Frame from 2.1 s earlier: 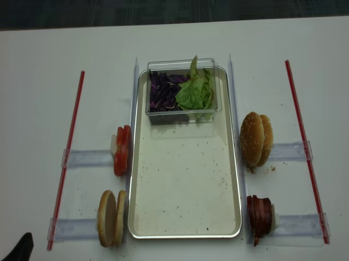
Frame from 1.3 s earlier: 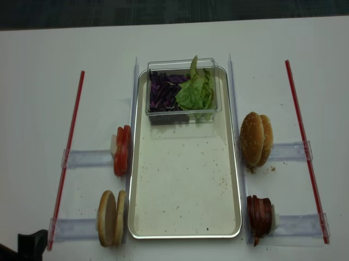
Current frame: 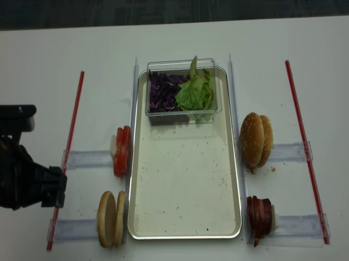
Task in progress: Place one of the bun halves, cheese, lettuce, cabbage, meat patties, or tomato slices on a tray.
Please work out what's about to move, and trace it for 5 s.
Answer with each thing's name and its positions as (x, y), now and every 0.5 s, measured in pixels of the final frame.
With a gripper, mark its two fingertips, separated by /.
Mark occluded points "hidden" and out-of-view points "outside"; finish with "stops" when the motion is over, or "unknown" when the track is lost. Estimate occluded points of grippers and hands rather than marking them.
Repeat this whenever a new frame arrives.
black robot gripper: (39, 204)/(61, 207) (53, 201)/(77, 203) (87, 216)/(110, 218) (108, 225)/(130, 227) (116, 221)/(139, 222) (124, 216)/(148, 217) (125, 215)/(149, 216) (119, 214)/(141, 216) (115, 215)/(134, 218) (115, 214)/(128, 217) (115, 214)/(123, 215)

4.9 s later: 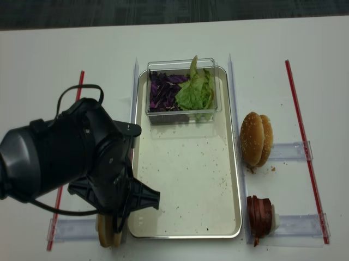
plain bun half: (118, 220) (118, 220) (118, 218) (118, 212) (118, 205) (119, 175) (127, 158) (157, 156) (190, 157) (190, 160) (191, 164)
black robot gripper: (115, 214)/(123, 215) (115, 214)/(123, 215) (115, 212)/(123, 213) (115, 204)/(123, 205) (115, 197)/(123, 198) (115, 168)/(124, 169) (122, 151)/(131, 152) (152, 151)/(160, 151) (182, 153)/(190, 151) (182, 156)/(191, 155) (182, 160)/(191, 158)

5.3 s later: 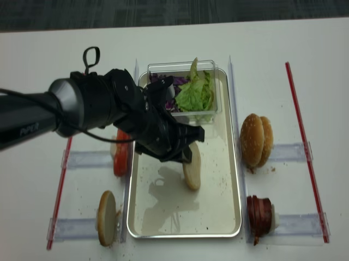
black robot gripper: (183, 162)/(191, 160) (174, 161)/(192, 158) (165, 164)/(194, 159) (163, 159)/(194, 154) (163, 146)/(195, 141) (163, 129)/(195, 124) (117, 145)/(149, 146) (83, 137)/(116, 138) (49, 129)/(82, 130) (40, 161)/(69, 161) (31, 192)/(56, 192)

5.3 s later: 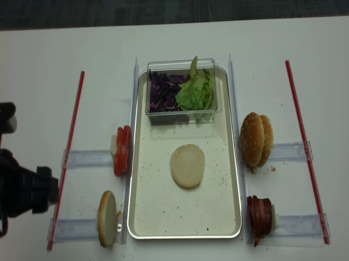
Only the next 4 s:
black robot gripper: (26, 209)/(49, 210) (10, 216)/(38, 215) (20, 227)/(31, 227) (21, 231)/(26, 231) (20, 231)/(24, 232) (22, 232)/(27, 232) stops

